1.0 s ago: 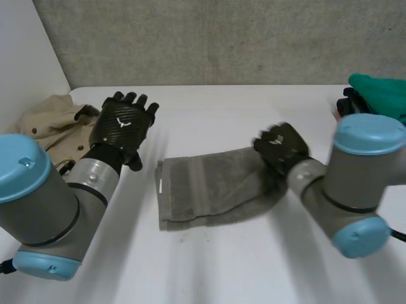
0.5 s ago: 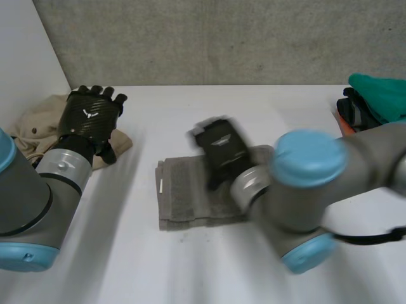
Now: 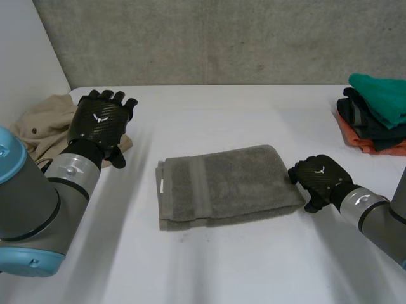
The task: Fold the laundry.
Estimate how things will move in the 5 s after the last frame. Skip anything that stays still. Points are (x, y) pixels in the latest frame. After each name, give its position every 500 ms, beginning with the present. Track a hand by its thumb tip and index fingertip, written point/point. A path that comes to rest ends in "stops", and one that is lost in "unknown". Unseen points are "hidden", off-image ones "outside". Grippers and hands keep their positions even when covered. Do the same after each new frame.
gray towel: (225, 187) (223, 187) (192, 186) (192, 191) (190, 191) (189, 191) (188, 189) (187, 187) (186, 184) (185, 181) (182, 172)
left robot hand: (120, 165)/(134, 101) (120, 167)/(134, 104) (108, 163)/(120, 99) (171, 184)/(181, 125) (176, 159)/(203, 95) (186, 155)/(233, 87) (183, 157)/(230, 91) (180, 158)/(225, 93) (175, 157)/(218, 92) (170, 156)/(211, 92) (169, 156)/(210, 92)
right robot hand: (309, 209)/(292, 177) (292, 204)/(276, 176) (181, 196)/(158, 171) (216, 187)/(199, 138) (221, 202)/(198, 151) (211, 234)/(184, 186) (207, 226)/(182, 182) (204, 219)/(180, 178) (204, 216)/(181, 175) (203, 213)/(181, 171) (200, 193)/(183, 160)

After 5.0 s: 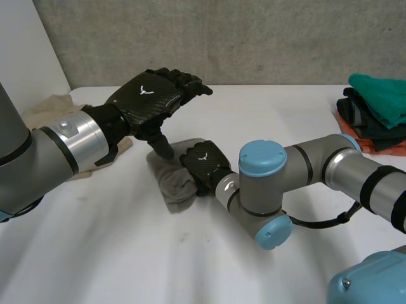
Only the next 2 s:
gray towel: (182, 172) (311, 35) (392, 80) (391, 85) (390, 89)
left robot hand: (169, 156)/(210, 92) (156, 143)/(196, 75) (166, 148)/(207, 79) (135, 124)/(162, 56) (104, 101)/(116, 34)
right robot hand: (200, 193)/(183, 160) (324, 43)/(314, 13) outside outside outside

